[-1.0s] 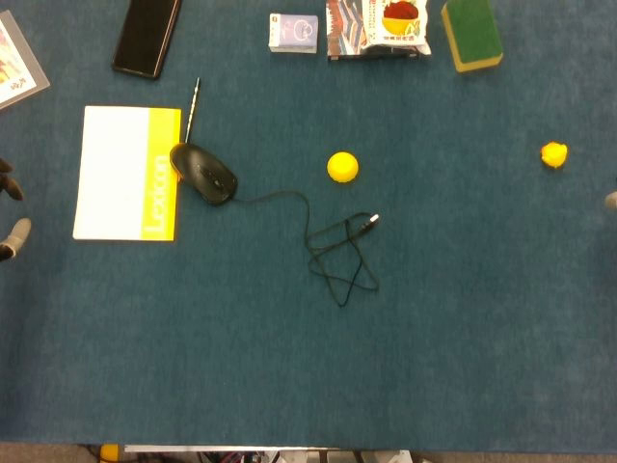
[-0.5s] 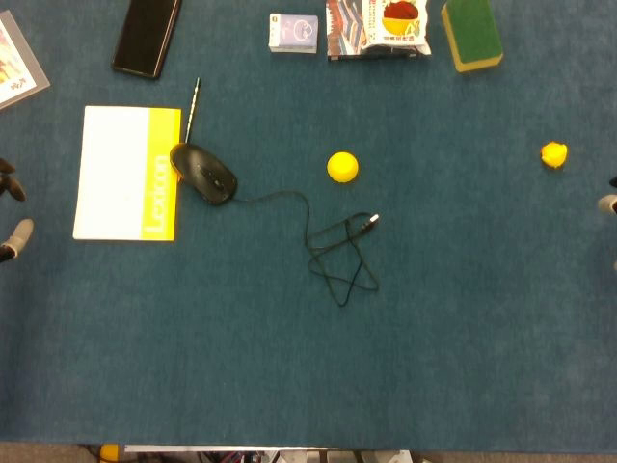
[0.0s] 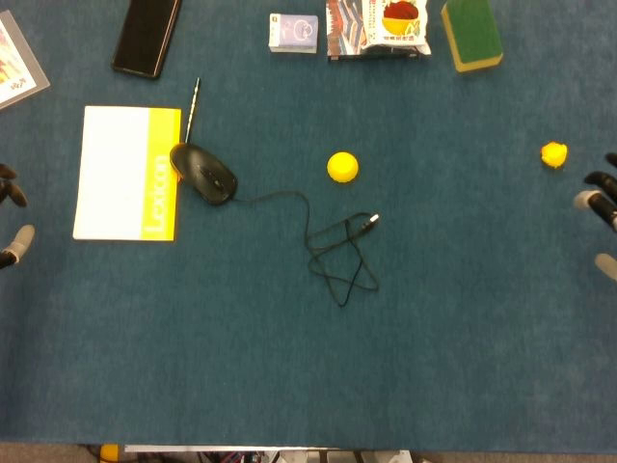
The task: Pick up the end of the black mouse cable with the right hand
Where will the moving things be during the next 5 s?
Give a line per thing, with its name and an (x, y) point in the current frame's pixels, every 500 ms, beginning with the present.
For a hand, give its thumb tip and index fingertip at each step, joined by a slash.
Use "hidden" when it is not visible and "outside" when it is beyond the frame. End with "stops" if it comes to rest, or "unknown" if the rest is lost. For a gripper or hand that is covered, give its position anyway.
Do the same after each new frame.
left robot hand: (30, 229)/(24, 204) (26, 231)/(20, 206) (12, 233)/(6, 209) (5, 234)/(1, 210) (1, 233)/(0, 210) outside outside outside outside outside outside
right robot hand: (599, 258)/(577, 204) (539, 233)/(510, 184) (478, 227)/(456, 194) (433, 225)/(411, 197) (401, 225)/(378, 200) (382, 227)/(358, 203) (372, 223)/(356, 205) (373, 223)/(358, 208) (373, 226)/(368, 218) (374, 229)/(370, 221) (369, 226)/(365, 219)

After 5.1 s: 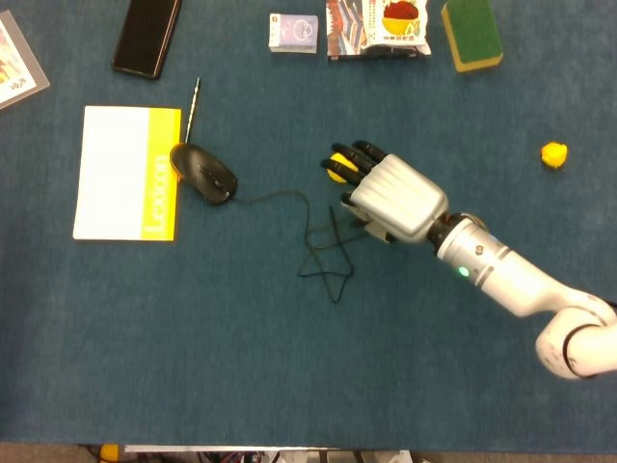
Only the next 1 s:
black mouse cable: (323, 245) (298, 258) (298, 271)
right robot hand: (368, 226)/(364, 219) (337, 267)/(332, 261) (349, 285)/(345, 279)

